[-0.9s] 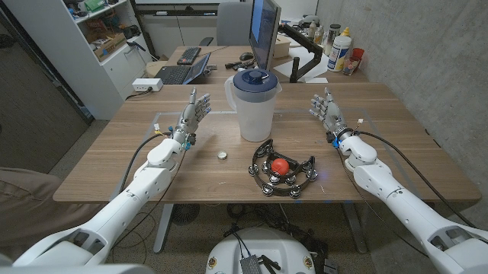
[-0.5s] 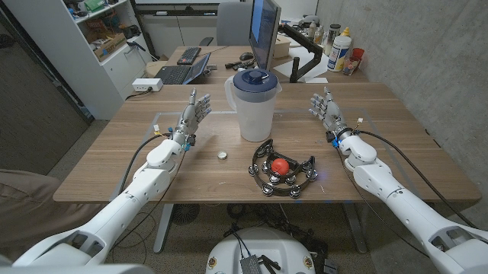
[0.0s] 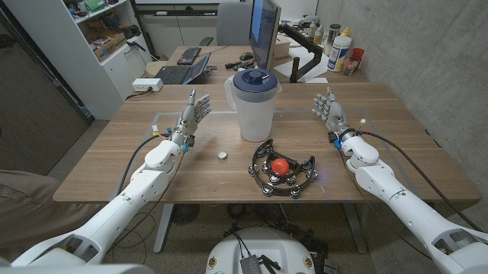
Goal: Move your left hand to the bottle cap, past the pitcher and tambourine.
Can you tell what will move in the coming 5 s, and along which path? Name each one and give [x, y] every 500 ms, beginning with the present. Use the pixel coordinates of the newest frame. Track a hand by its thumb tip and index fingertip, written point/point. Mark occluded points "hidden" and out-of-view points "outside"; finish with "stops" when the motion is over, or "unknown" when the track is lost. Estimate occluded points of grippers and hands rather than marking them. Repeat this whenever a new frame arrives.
left robot hand: [194, 88]/[209, 95] [194, 91]/[207, 97] [196, 93]/[208, 100] [198, 97]/[209, 103] [200, 101]/[208, 106] [205, 105]/[208, 107] [214, 112]/[210, 112] [220, 117]/[215, 115] [225, 122]/[220, 119] [229, 127]/[224, 125] [233, 133]/[228, 130]

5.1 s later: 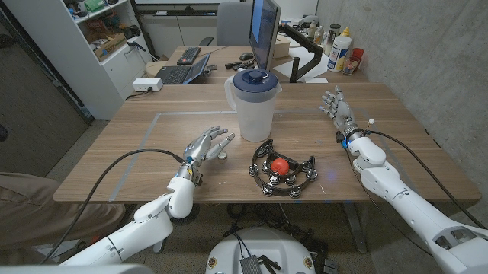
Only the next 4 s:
left robot hand: [234, 134]/[228, 131] [234, 139]/[226, 134] [234, 143]/[225, 136] [234, 147]/[225, 140] [235, 150]/[225, 143] [236, 154]/[226, 145] stops

